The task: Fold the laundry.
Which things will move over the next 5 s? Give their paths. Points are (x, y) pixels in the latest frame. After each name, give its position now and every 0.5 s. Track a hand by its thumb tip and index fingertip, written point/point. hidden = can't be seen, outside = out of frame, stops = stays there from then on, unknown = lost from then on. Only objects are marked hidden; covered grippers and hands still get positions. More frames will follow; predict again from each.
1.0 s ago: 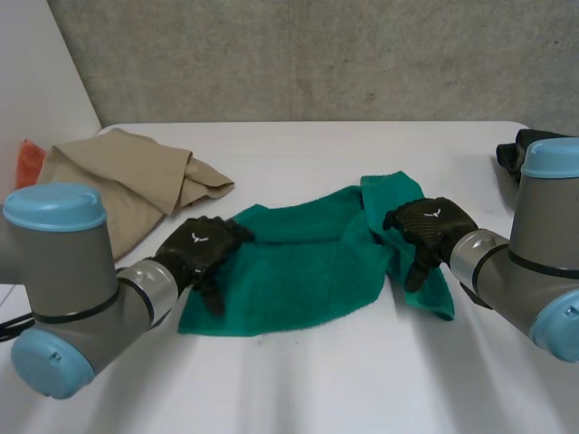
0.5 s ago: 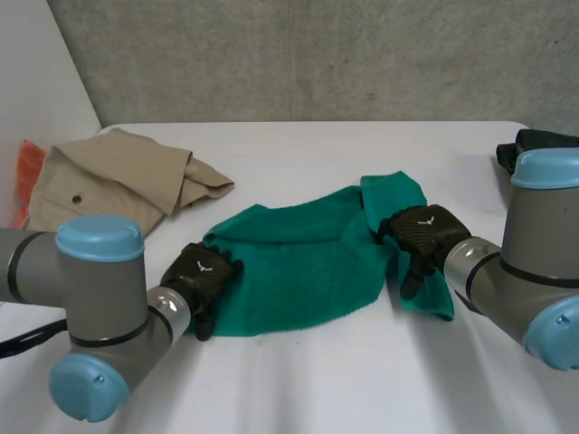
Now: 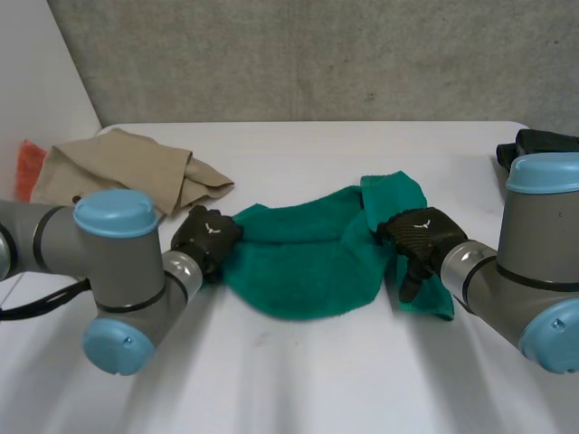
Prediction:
green towel: (326, 250) (296, 228) (276, 214) (283, 173) (311, 90) (326, 156) (342, 222) (342, 222) (335, 214) (340, 224) (346, 233)
left robot hand: (214, 278)/(237, 247) (198, 182)/(211, 150) (178, 140)/(182, 116) (149, 151)/(156, 131) outside outside (147, 165)/(151, 147) (146, 163)/(149, 145) (149, 166)/(152, 148) (165, 175)/(170, 159) (182, 184)/(189, 169)
right robot hand: (405, 299)/(378, 241) (396, 300)/(365, 259) (400, 255)/(386, 232) (439, 207)/(425, 185) outside outside (476, 304)/(445, 251) (478, 298)/(455, 257) (479, 256)/(465, 237) (493, 235)/(479, 219) (507, 214)/(494, 201)

